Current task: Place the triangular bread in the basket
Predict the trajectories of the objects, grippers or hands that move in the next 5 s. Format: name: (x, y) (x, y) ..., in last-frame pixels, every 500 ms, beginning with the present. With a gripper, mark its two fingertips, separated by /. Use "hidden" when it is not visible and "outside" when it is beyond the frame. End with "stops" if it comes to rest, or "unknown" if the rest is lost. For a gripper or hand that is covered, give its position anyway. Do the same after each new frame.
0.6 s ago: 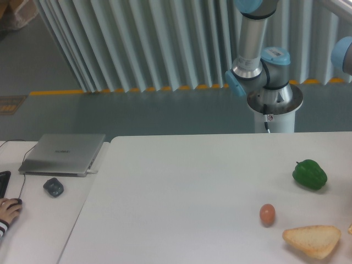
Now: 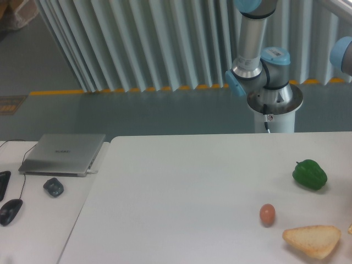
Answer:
triangular bread: (313, 240) (313, 240) (313, 240) (313, 240) (312, 241) (312, 241) (315, 240) (328, 236) (339, 215) (338, 216) (330, 230)
gripper: outside outside/(345, 166) outside/(322, 183) (338, 226)/(307, 206) (328, 246)/(299, 226) (327, 248)/(299, 227) (314, 236)/(314, 236) (323, 223)/(323, 223) (346, 198)/(346, 198) (340, 203)/(340, 203) (329, 215)/(329, 215)

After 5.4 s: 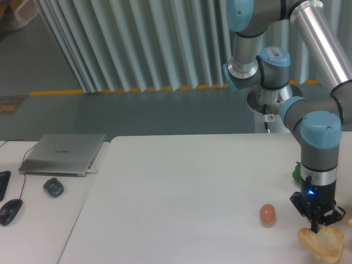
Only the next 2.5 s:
gripper: (316, 232)/(316, 232) (326, 226)/(326, 226) outside outside outside outside

